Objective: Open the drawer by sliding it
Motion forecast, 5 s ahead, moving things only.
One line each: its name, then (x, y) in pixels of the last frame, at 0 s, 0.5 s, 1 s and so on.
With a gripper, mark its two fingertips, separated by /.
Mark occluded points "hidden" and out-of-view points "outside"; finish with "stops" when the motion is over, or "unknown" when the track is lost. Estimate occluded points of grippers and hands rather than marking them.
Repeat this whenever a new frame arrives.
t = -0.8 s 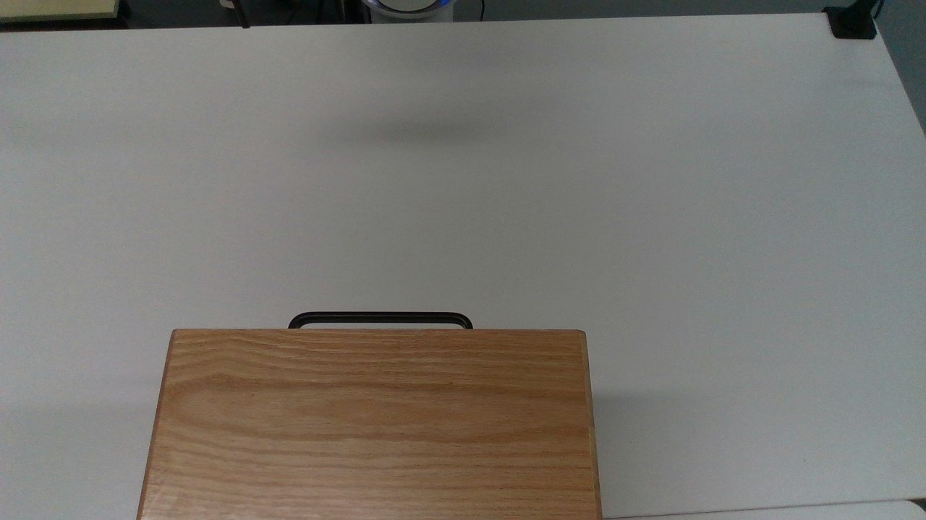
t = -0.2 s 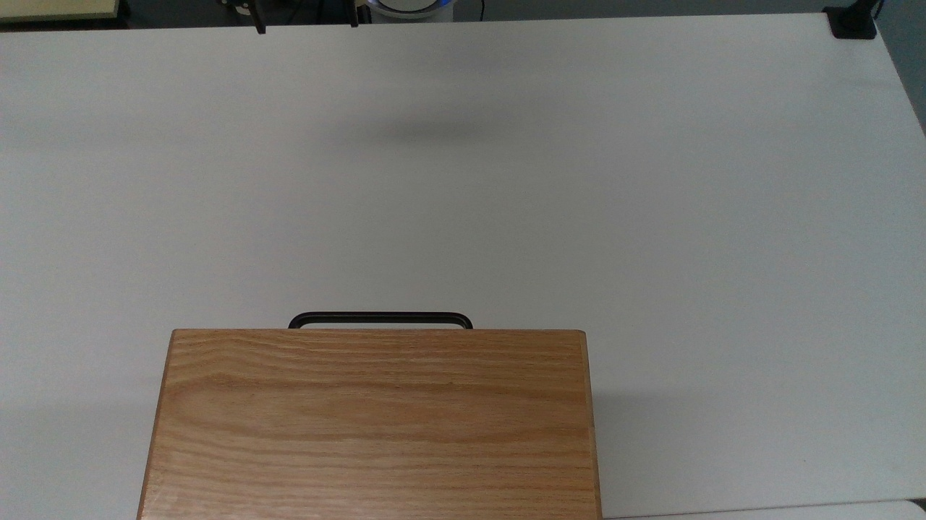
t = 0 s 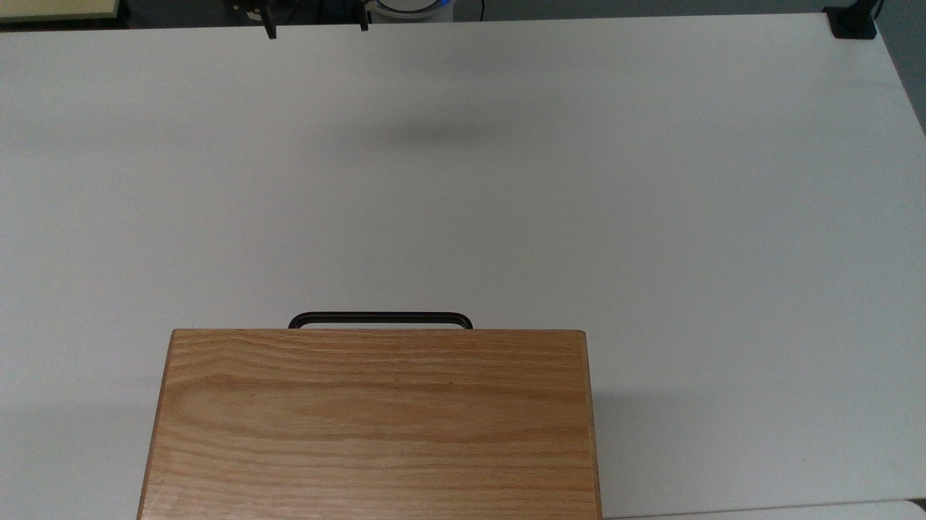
wooden drawer with black handle: (380, 468) (380, 468) (380, 468) (380, 468) (380, 468) (380, 468) (380, 468) (380, 468) (379, 440) (380, 361) (382, 290)
gripper: (279, 39)/(362, 32) (279, 34)/(362, 30) (291, 63)/(362, 84) (377, 142)/(406, 177) (400, 229)/(412, 251) (374, 286)/(377, 306) (366, 314)/(368, 334) (368, 327)/(370, 337) (366, 308)/(367, 315) (364, 225)/(368, 230) (369, 162)/(373, 167)

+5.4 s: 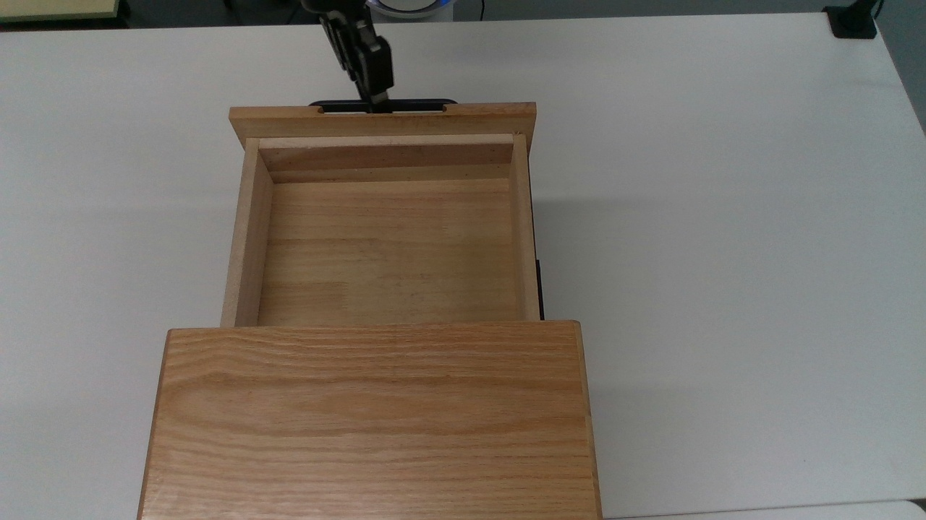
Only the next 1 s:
gripper: (378, 114)/(387, 122) (381, 55)/(434, 71) outside

